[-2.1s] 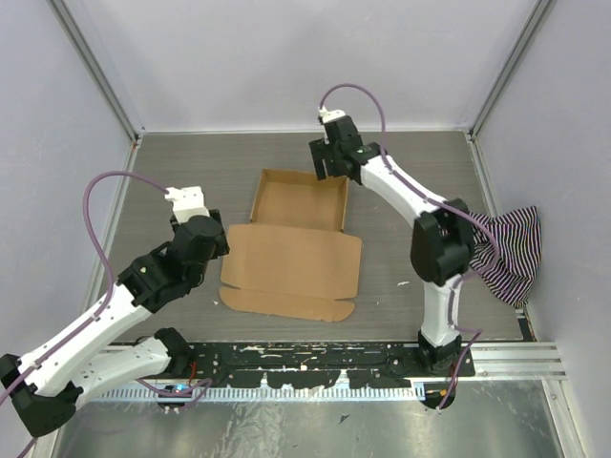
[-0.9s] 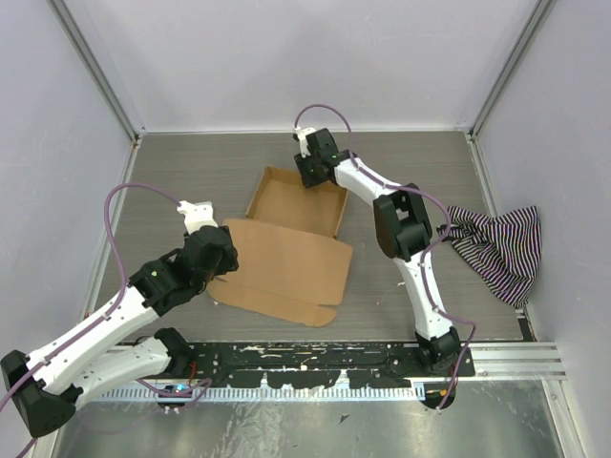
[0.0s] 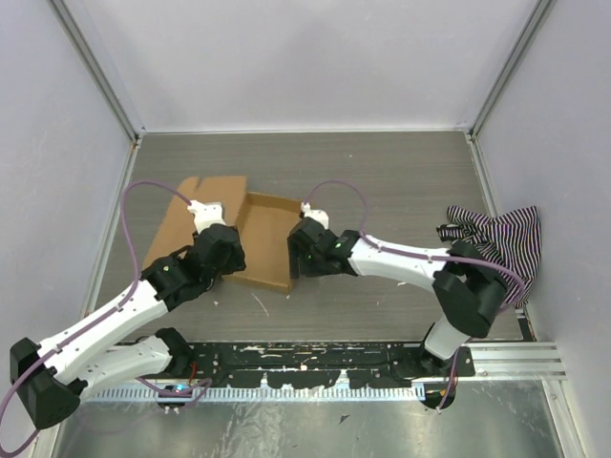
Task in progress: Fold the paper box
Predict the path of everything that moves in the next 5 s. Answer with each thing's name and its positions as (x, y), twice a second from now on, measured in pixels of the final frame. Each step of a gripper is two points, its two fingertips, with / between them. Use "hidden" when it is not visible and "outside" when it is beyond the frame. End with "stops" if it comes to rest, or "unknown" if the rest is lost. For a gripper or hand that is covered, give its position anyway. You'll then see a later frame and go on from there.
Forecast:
brown cardboard box: (224, 235) (208, 254) (207, 256) (207, 256) (217, 212) (268, 227) (268, 237) stops
robot's left gripper: (224, 254)/(242, 252) (213, 261)/(229, 258) (193, 270)/(208, 266) (196, 272)/(211, 268) (200, 271)/(215, 267) (212, 245)/(231, 241) (190, 237)/(211, 227) (199, 235)/(218, 223) (203, 236)/(218, 224) (207, 227)/(220, 216) (218, 213)/(231, 204)
robot's right gripper: (293, 271)/(315, 269) (289, 210)/(317, 201) (253, 206)/(267, 184) (240, 214)/(248, 191) (271, 204)/(273, 202) (327, 255)/(329, 255) (319, 276)/(351, 275) (337, 207)/(365, 212) (311, 203)/(332, 205) (312, 205)/(329, 207) (303, 196)/(320, 196)

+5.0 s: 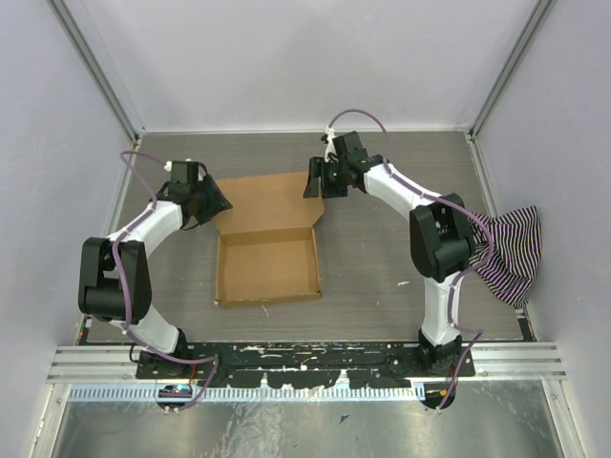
brown cardboard box: (268, 238) (270, 238) (280, 236) (289, 227) (291, 217) (305, 217) (321, 213) (323, 207) (322, 208) (318, 207) (314, 207)
robot's left gripper: (217, 214)/(230, 205) (226, 208)/(240, 202) (234, 203)/(234, 203) (239, 201)/(239, 201) (244, 194)/(244, 194) (242, 190)/(247, 191) (225, 167)/(244, 166) (241, 174)/(264, 177) (253, 166)/(266, 168) (247, 160)/(271, 165) (233, 152)/(253, 155)
robot's right gripper: (304, 197)/(321, 197) (296, 206)/(313, 203) (311, 204)/(324, 201) (326, 192)/(340, 190) (334, 184)/(347, 182) (348, 176)/(348, 176) (377, 169)/(377, 169) (379, 172)/(379, 172) (376, 174)/(376, 174) (374, 177)/(374, 177) (369, 175)/(370, 175)

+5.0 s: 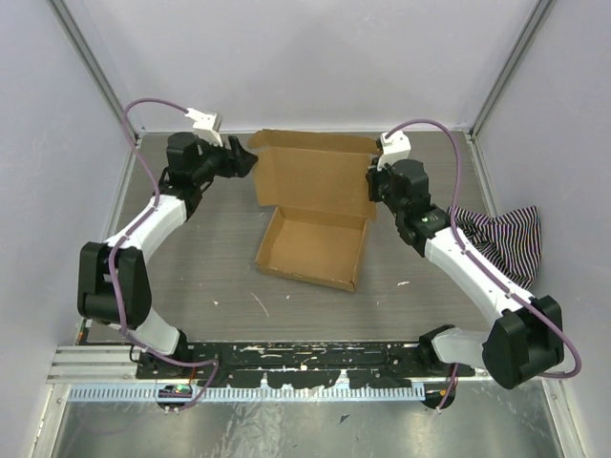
brown cardboard box: (314, 207) (310, 208) (311, 204) (309, 210) (306, 207) (310, 198) (312, 188) (308, 194) (304, 208) (301, 224) (301, 234)
robot's left gripper: (238, 153)/(256, 157) (253, 161)/(260, 162) (266, 160)/(266, 160) (261, 165)/(261, 165) (259, 163)/(259, 163) (262, 164)/(262, 164) (266, 147)/(266, 147) (266, 169)/(266, 169) (262, 179)/(262, 179) (248, 204)/(260, 206) (226, 236)/(240, 237)
robot's right gripper: (369, 175)/(369, 175) (365, 176)/(365, 176) (365, 171)/(366, 171) (359, 177)/(363, 176) (361, 176)/(366, 175) (365, 172)/(365, 172) (367, 150)/(368, 150) (359, 167)/(359, 166) (355, 172)/(355, 172) (348, 194)/(348, 194) (348, 243)/(360, 242)

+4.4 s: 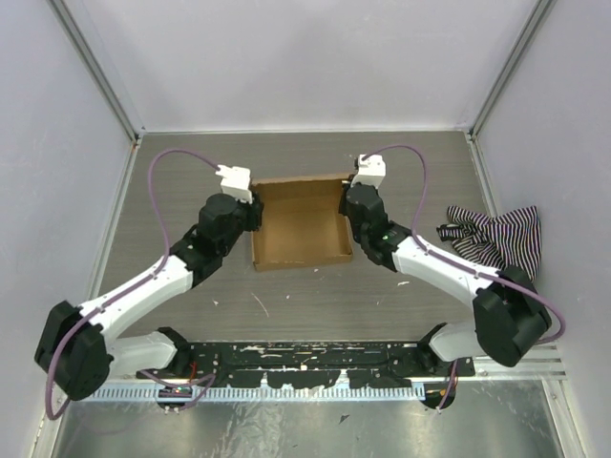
brown cardboard box: (301, 222) (301, 232) (301, 242) (301, 238) (303, 226) (304, 217) stops
robot's left gripper: (251, 201)/(262, 203) (227, 236)/(241, 237) (221, 252)/(236, 251) (242, 250)/(261, 249) (256, 224)/(273, 225) (244, 207)/(273, 208) (239, 236)/(267, 237) (244, 235)/(270, 236) (244, 233)/(271, 234) (248, 235)/(272, 237) (252, 239)/(270, 241)
robot's right gripper: (348, 188)/(348, 188) (349, 243)/(360, 242) (351, 268)/(368, 265) (344, 230)/(364, 230) (334, 218)/(351, 219) (340, 211)/(367, 213) (336, 252)/(365, 252) (337, 247)/(367, 246) (331, 245)/(361, 243) (325, 248)/(351, 246) (326, 252)/(347, 250)

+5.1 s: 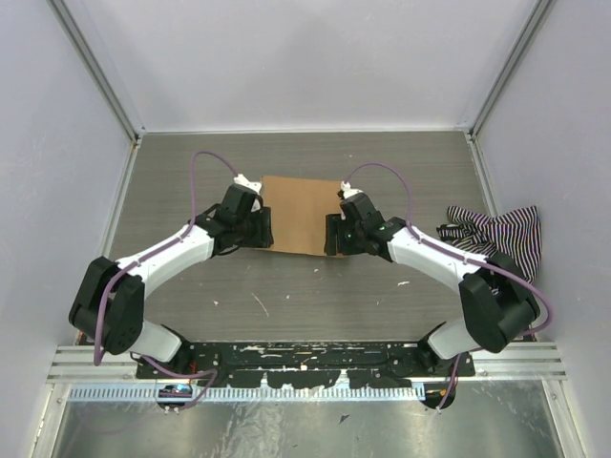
robot's left gripper: (257, 240)/(272, 241) (238, 234)/(265, 236) (244, 231)/(269, 233) (253, 236)/(268, 237) (254, 241)/(267, 242) (254, 238)/(264, 237) (254, 239)/(262, 238) (252, 241)/(259, 240) (254, 244)/(262, 242) (255, 245)/(264, 244) (249, 239)/(262, 238)
robot's right gripper: (326, 250)/(345, 248) (325, 247)/(353, 245) (321, 246)/(348, 244) (325, 250)/(345, 249) (335, 251)/(350, 252) (339, 243)/(350, 246) (341, 249)/(349, 251) (339, 247)/(347, 250) (341, 250)/(349, 252) (342, 247)/(352, 250) (347, 243)/(361, 245)

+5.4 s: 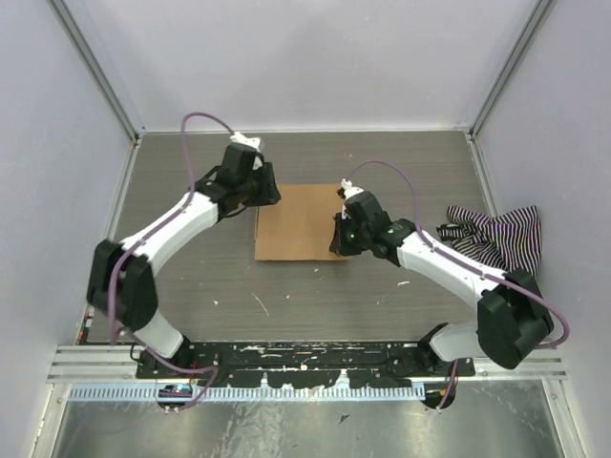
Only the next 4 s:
brown cardboard box: (304, 222) (305, 222) (309, 216) (318, 215) (311, 216) stops
robot's left gripper: (266, 198)/(279, 197) (285, 209)/(296, 209) (294, 211)/(302, 211) (304, 212)/(312, 213) (296, 211)/(311, 214) (258, 220)/(278, 222) (243, 246)/(263, 246) (228, 246)/(258, 245) (227, 246)/(257, 245)
robot's right gripper: (333, 248)/(333, 248) (334, 252)/(334, 252) (327, 240)/(327, 240) (298, 245)/(299, 245) (302, 246)/(303, 245) (358, 243)/(358, 243) (367, 233)/(380, 235) (357, 234)/(389, 237) (357, 236)/(389, 238)

